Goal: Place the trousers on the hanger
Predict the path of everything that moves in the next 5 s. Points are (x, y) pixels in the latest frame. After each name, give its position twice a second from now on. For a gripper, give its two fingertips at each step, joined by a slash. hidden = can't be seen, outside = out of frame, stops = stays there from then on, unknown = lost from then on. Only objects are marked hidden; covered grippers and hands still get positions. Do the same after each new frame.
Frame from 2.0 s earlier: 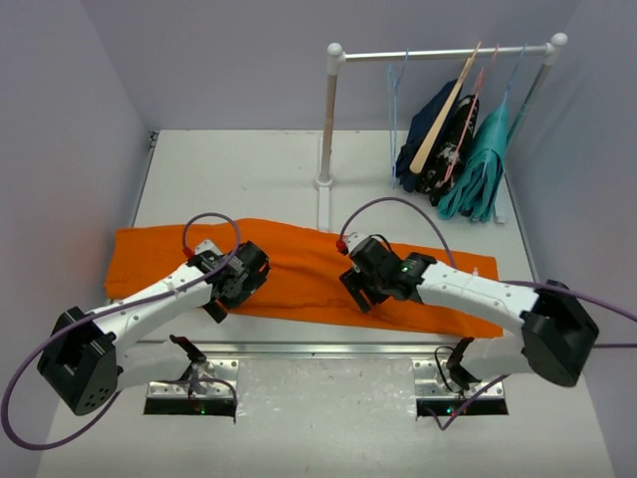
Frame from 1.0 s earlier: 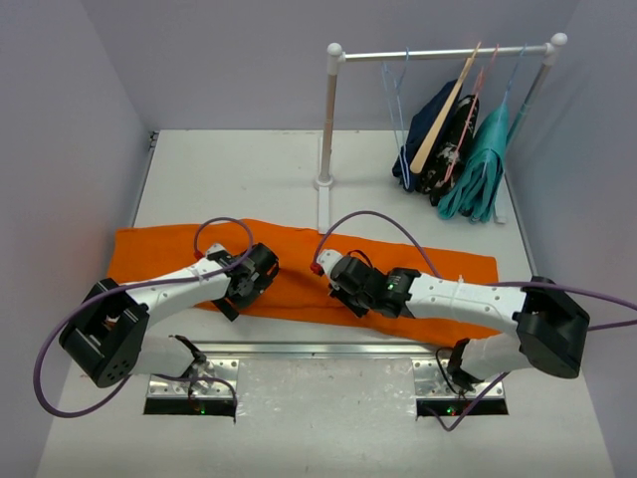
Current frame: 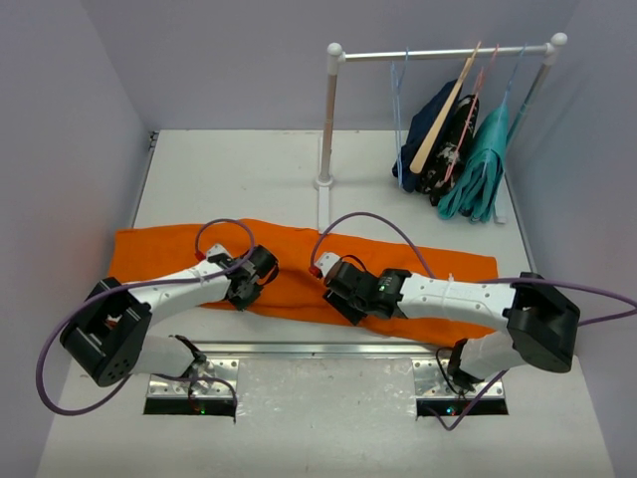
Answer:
left gripper: (242, 308)/(265, 287) (237, 314)/(250, 302) (233, 317)/(241, 310) (230, 316)/(237, 309) (227, 314)/(234, 308) (224, 311)/(234, 302) (228, 301)/(258, 272) (232, 298)/(276, 264) (224, 292)/(274, 263) (217, 288)/(272, 267) (219, 286)/(276, 268)
right gripper: (355, 323)/(325, 296) (360, 318)/(335, 288) (364, 315)/(345, 285) (369, 309)/(368, 288) (375, 303)/(393, 291) (393, 290)/(440, 291) (405, 282)/(453, 287) (429, 254)/(477, 266) (459, 264)/(505, 289) (468, 264)/(508, 283) (475, 272)/(492, 279)

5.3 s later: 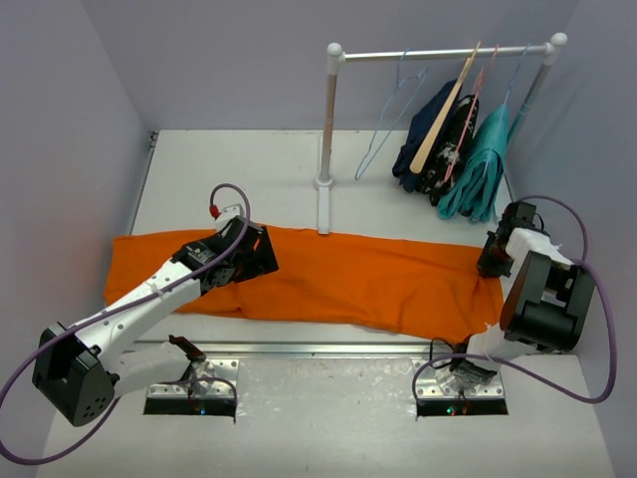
orange trousers: (305, 279) (305, 277) (305, 277) (305, 277) (305, 277) (305, 277) (303, 277) (299, 277) (317, 277) (260, 256) (254, 253)
left gripper: (220, 286)/(276, 268) (220, 286)/(276, 268) (218, 286)/(274, 267) (187, 295)/(222, 256) (162, 301)/(176, 252) (143, 296)/(150, 253) (133, 286)/(138, 258) (134, 273)/(136, 265) (156, 239)/(157, 231) (152, 186)/(152, 168) (167, 194)/(169, 176)
right gripper: (481, 273)/(488, 276) (484, 254)/(491, 257) (467, 234)/(498, 242) (407, 264)/(448, 267) (374, 293)/(409, 291) (368, 299)/(401, 297) (367, 300)/(400, 298) (367, 301)/(400, 298) (373, 299)/(402, 295) (299, 291)/(335, 285) (303, 299)/(335, 291)

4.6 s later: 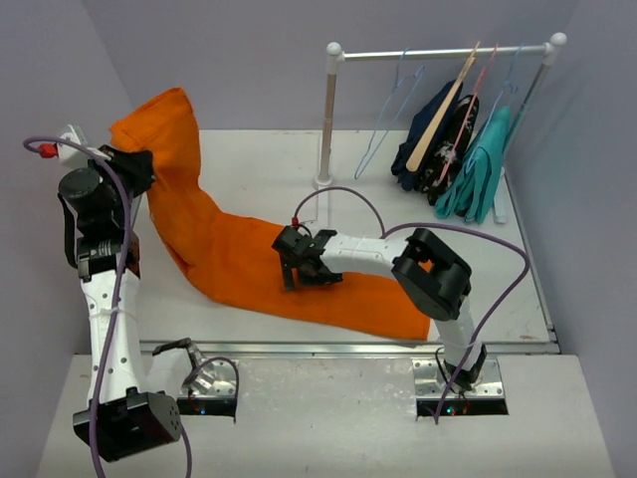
orange trousers: (253, 253) (255, 253) (286, 257) (310, 269) (320, 271) (319, 270) (321, 272) (322, 281) stops
left gripper: (151, 179)/(151, 159) (169, 196)/(172, 179) (247, 205)/(253, 193) (305, 233)/(308, 221) (346, 244)/(342, 230) (346, 237)/(339, 223) (368, 244)/(361, 230) (385, 257)/(367, 229) (288, 274)/(311, 239) (241, 291)/(267, 250) (227, 278)/(253, 245)
right gripper: (290, 290)/(326, 284) (306, 300)/(336, 292) (340, 310)/(379, 298) (364, 306)/(395, 299) (405, 301)/(430, 301) (409, 304)/(434, 305) (411, 304)/(435, 305) (413, 298)/(438, 299) (387, 304)/(426, 299) (379, 299)/(420, 295) (382, 249)/(410, 249)

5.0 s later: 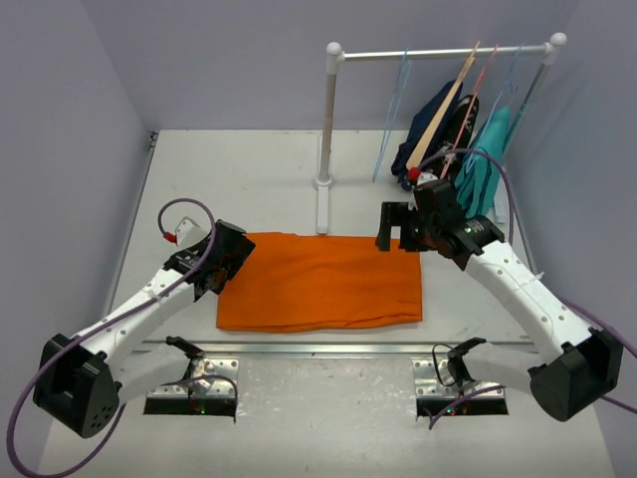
orange trousers: (318, 282) (318, 282) (318, 282) (318, 282) (318, 282) (318, 282) (318, 282) (318, 282) (321, 284) (330, 285) (346, 285)
light blue wire hanger: (395, 116) (395, 116) (395, 116) (396, 116) (395, 112) (400, 124) (370, 206) (339, 262) (338, 267) (340, 267) (351, 266)
left gripper: (227, 278)/(253, 245) (240, 265)/(237, 231) (250, 256)/(224, 221) (248, 259)/(222, 223) (246, 259)/(219, 225) (199, 285)/(224, 256) (193, 297)/(230, 266) (206, 281)/(227, 263) (222, 274)/(230, 266) (261, 268)/(265, 264) (314, 282)/(318, 278)
right gripper: (382, 249)/(410, 249) (373, 197)/(397, 197) (368, 159)/(389, 159) (379, 163)/(391, 164) (384, 163)/(392, 164) (397, 169)/(402, 171) (378, 254)/(383, 258) (349, 309)/(354, 311) (340, 309)/(346, 310) (337, 307)/(343, 307) (349, 312)/(355, 312)

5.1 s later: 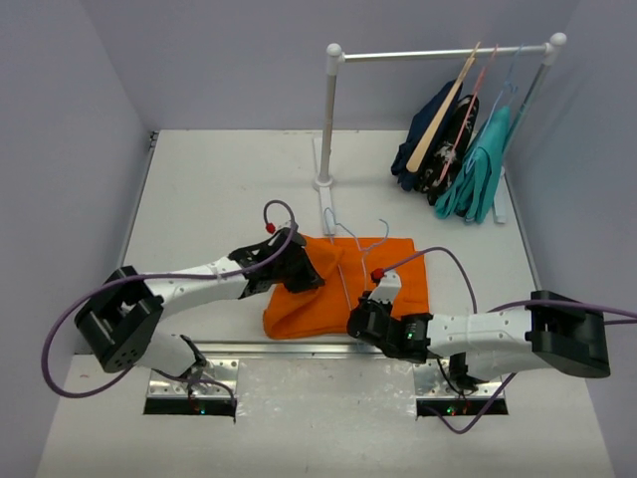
orange trousers: (348, 285) (358, 282) (376, 274) stops
light blue wire hanger: (353, 266) (360, 267) (378, 264) (376, 266) (374, 267) (362, 267) (352, 264) (352, 270) (352, 276) (350, 279) (329, 289)
left gripper: (320, 286)/(324, 282) (351, 266)/(355, 262) (362, 263)/(381, 252) (361, 251)/(350, 224) (372, 226)/(342, 193) (363, 241)/(366, 237) (349, 238)/(353, 235) (346, 245)/(351, 242) (344, 251)/(349, 249) (340, 254)/(345, 252) (321, 264)/(326, 263)
right gripper: (351, 313)/(357, 313) (359, 315)/(364, 315) (373, 312)/(379, 312) (373, 311)/(379, 311) (372, 311)/(378, 311) (365, 319)/(375, 317) (355, 336)/(380, 332) (356, 315)/(384, 317) (354, 298)/(384, 304) (352, 294)/(362, 297) (351, 274)/(357, 276)

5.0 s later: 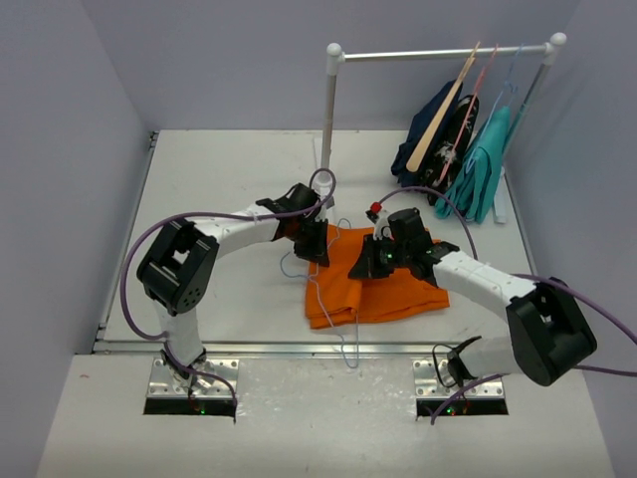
orange trousers: (371, 276) (374, 267) (372, 268) (367, 275) (373, 268) (376, 271) (388, 273) (382, 273) stops
light blue wire hanger: (330, 290) (311, 278) (300, 283) (301, 301) (304, 290) (310, 289) (325, 299) (321, 300) stops
left gripper: (322, 265)/(327, 264) (293, 257)/(298, 256) (276, 262)/(281, 263) (278, 280)/(283, 281) (278, 275)/(283, 276) (285, 272)/(290, 273) (301, 275)/(305, 276) stops
right gripper: (349, 275)/(355, 277) (369, 256)/(374, 259) (360, 251)/(364, 254) (333, 256)/(338, 258) (370, 244)/(375, 247) (401, 249)/(406, 252) (429, 272)/(435, 275) (408, 252)/(428, 255) (368, 295)/(377, 297) (352, 305)/(358, 307) (343, 303)/(349, 305)

